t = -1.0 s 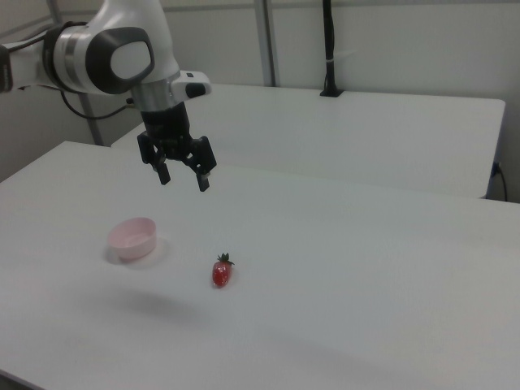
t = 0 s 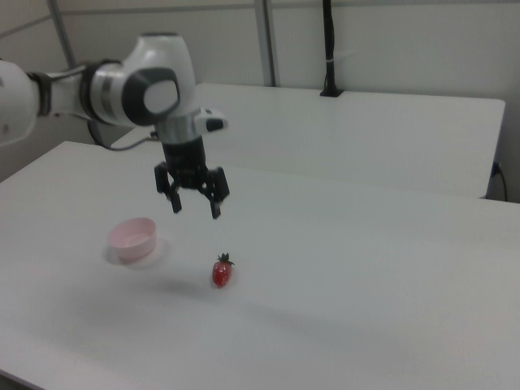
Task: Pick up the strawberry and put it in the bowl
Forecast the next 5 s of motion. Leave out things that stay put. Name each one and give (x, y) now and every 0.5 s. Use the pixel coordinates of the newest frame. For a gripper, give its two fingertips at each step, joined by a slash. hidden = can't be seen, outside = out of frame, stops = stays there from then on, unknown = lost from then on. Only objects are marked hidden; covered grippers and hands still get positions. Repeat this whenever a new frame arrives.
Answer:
red strawberry: (222, 271) (222, 271) (222, 271) (221, 271) (220, 271) (220, 271) (220, 272) (221, 267) (220, 257) (181, 238) (145, 222)
gripper: (216, 217)/(181, 213) (234, 257)/(201, 252) (239, 269)/(207, 265) (231, 278)/(208, 275) (231, 260)/(212, 259) (224, 255)/(196, 254) (235, 269)/(207, 268) (231, 273)/(215, 273) (234, 261)/(218, 261) (206, 226)/(190, 227) (154, 224)/(139, 225)

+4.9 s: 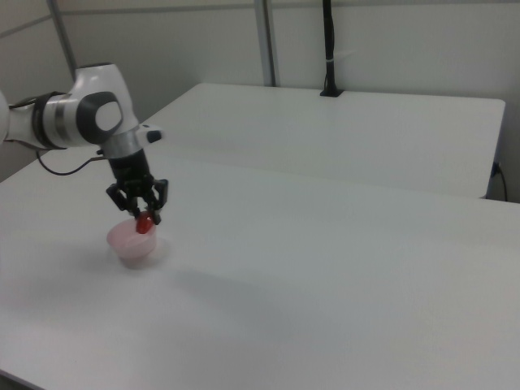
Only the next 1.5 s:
red strawberry: (145, 221) (142, 228) (138, 235) (135, 242)
gripper: (158, 223)/(143, 224) (148, 232)/(132, 232) (152, 227)/(125, 226) (176, 189)/(145, 185)

